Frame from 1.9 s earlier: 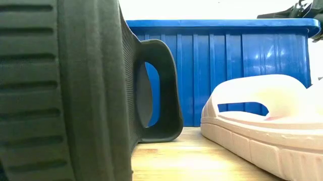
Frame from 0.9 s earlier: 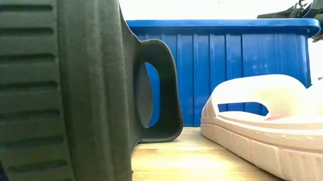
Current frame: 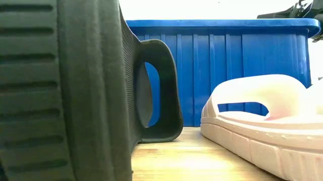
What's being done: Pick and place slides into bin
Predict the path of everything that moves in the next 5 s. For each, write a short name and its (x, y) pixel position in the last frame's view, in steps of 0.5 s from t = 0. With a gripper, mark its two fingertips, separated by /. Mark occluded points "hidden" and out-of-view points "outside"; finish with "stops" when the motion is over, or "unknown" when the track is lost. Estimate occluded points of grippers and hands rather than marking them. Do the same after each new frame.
black robot gripper: (257, 17)/(259, 16) (258, 14)/(260, 13) (259, 11)/(262, 9) (266, 12)/(269, 10) (276, 15)/(280, 15) outside outside outside outside outside outside

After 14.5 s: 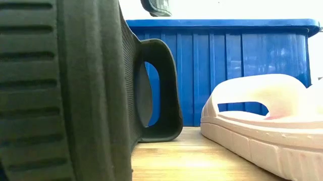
black slide sandal: (155, 3) (159, 3) (171, 5) (175, 5) hidden hidden hidden hidden hidden hidden (184, 1)

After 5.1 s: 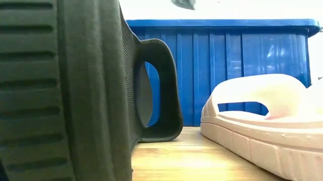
black slide sandal: (184, 1) (186, 3) (185, 5) (188, 5) (191, 4) (195, 4) (201, 5) (217, 13) hidden hidden hidden
black robot gripper: outside outside outside outside outside outside outside outside (222, 43)/(230, 44) (225, 65)/(232, 66) (228, 83)/(236, 84)

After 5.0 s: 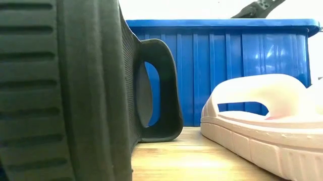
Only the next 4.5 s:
black robot gripper: (228, 83)/(236, 84) (228, 86)/(239, 86) (227, 88)/(242, 89) (226, 88)/(244, 88) (221, 75)/(239, 75) (213, 58)/(231, 58) (203, 29)/(220, 30) outside outside outside

